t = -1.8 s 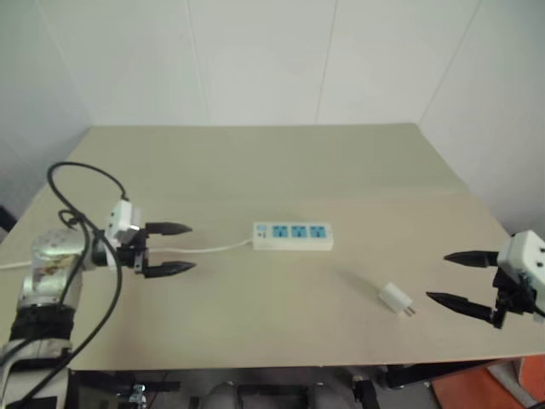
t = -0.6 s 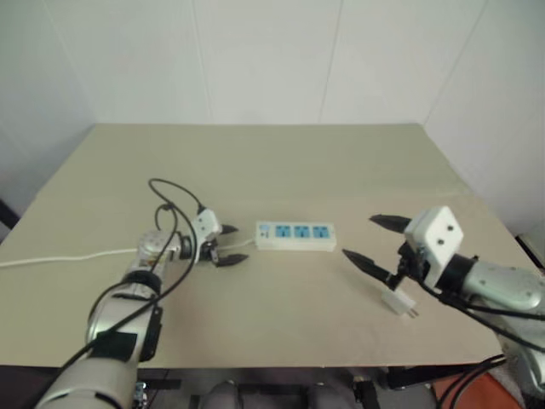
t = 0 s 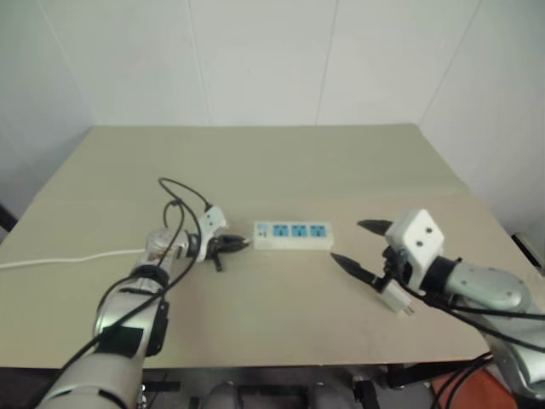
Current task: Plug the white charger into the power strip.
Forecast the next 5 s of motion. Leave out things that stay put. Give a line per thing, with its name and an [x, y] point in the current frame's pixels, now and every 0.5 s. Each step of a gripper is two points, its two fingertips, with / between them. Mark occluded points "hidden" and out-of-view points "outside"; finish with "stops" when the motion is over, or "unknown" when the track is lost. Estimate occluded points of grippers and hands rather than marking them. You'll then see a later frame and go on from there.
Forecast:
white power strip with blue sockets: [294, 236] [301, 249] [301, 260] [300, 264] [301, 264] [301, 264] [301, 264] [302, 271] [305, 283] [306, 286] [305, 287]
left gripper: [247, 239]/[250, 244] [251, 255]/[253, 260] [246, 266]/[252, 278] [244, 255]/[248, 282] [253, 248]/[256, 280] [265, 251]/[270, 282] [267, 252]/[274, 281] [267, 256]/[273, 284] [272, 264]/[274, 294] [273, 267]/[275, 298] [272, 268]/[274, 300]
right gripper: [357, 222]/[330, 253] [348, 227]/[323, 256] [341, 229]/[319, 258] [339, 231]/[318, 261] [342, 231]/[319, 261] [346, 231]/[322, 261] [348, 233]/[324, 262] [369, 240]/[346, 271] [392, 262]/[371, 290] [396, 276]/[374, 298] [397, 285]/[380, 298]

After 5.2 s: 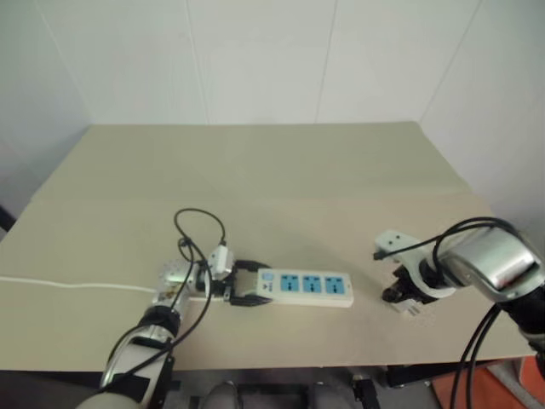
white power strip with blue sockets: [305, 287] [304, 287] [300, 286] [294, 286] stops
white charger: [401, 299] [348, 243] [300, 239] [280, 257] [278, 263] [275, 264] [273, 265] stops
left gripper: [272, 268]/[273, 300] [271, 268]/[272, 300] [267, 268]/[268, 299] [262, 269]/[264, 299] [259, 269]/[262, 300] stops
right gripper: [397, 290]/[384, 297] [341, 236]/[334, 246] [294, 228]/[288, 241] [276, 245]/[270, 260] [273, 251]/[269, 266] [270, 252]/[265, 267] [269, 253]/[263, 268] [268, 255]/[262, 269] [273, 255]/[267, 269] [275, 257]/[269, 271] [270, 256]/[266, 274]

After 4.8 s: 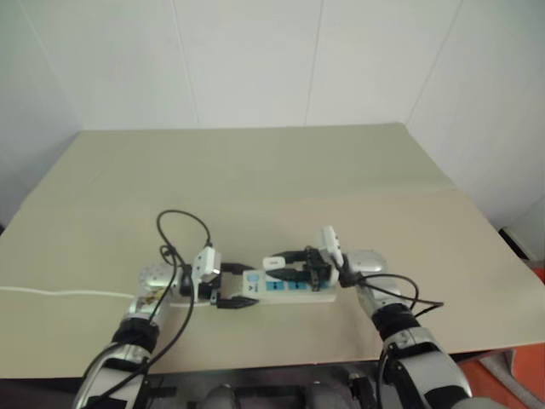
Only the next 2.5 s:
left gripper: [256, 269]/[260, 300] [257, 270]/[260, 302] [257, 270]/[260, 304] [254, 265]/[255, 301] [205, 259]/[203, 297] [198, 260]/[195, 298]
right gripper: [270, 257]/[265, 272] [271, 255]/[267, 277] [272, 253]/[269, 282] [281, 251]/[279, 285] [381, 244]/[380, 283] [410, 250]/[408, 290]

